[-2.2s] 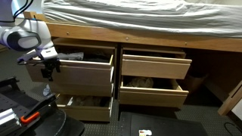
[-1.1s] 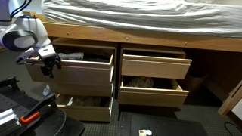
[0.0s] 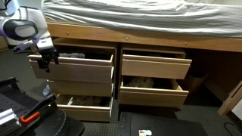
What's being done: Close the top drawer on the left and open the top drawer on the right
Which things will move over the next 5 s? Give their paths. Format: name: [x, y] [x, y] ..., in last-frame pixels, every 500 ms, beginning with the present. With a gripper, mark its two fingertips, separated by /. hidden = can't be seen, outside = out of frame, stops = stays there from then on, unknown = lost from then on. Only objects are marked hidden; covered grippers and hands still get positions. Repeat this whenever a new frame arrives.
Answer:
wooden drawer with gray clothes: [73, 66] [73, 66] [76, 63] [81, 59] [84, 57] stops
gripper: [49, 71]/[57, 63] [51, 70]/[58, 63] [62, 73]/[67, 65] [69, 53]/[72, 45] [77, 54]/[80, 47] [87, 49]/[90, 41] [101, 51]/[104, 45] [126, 41]/[130, 35] [134, 39]/[133, 34] [152, 33]/[147, 29] [134, 43]/[130, 38]

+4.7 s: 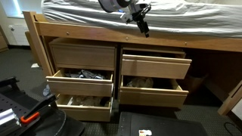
gripper: [148, 36]/[143, 32] [130, 46]/[126, 41] [128, 51]/[125, 47] [128, 52]/[126, 47] [132, 59]/[130, 52] [130, 60]/[126, 54] [128, 60]/[127, 53] [127, 61]/[126, 54] [127, 60]/[126, 53] [126, 64]/[126, 58] [129, 64]/[128, 58]

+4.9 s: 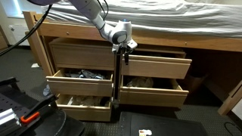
gripper: [127, 64]/[127, 58] [132, 59]/[130, 55] [133, 59]/[131, 57] [132, 59]/[130, 55] [129, 61]/[129, 57] [130, 63]/[129, 59] [140, 61]/[139, 59] [136, 62]/[136, 58] [132, 60]/[132, 56] [133, 63]/[131, 58] [133, 64]/[131, 59]

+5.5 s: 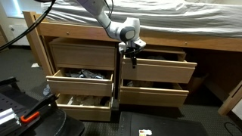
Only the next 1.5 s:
gripper: [134, 68]/[132, 62] [139, 73]/[137, 67] [140, 74]/[138, 67] [149, 64]/[145, 60]

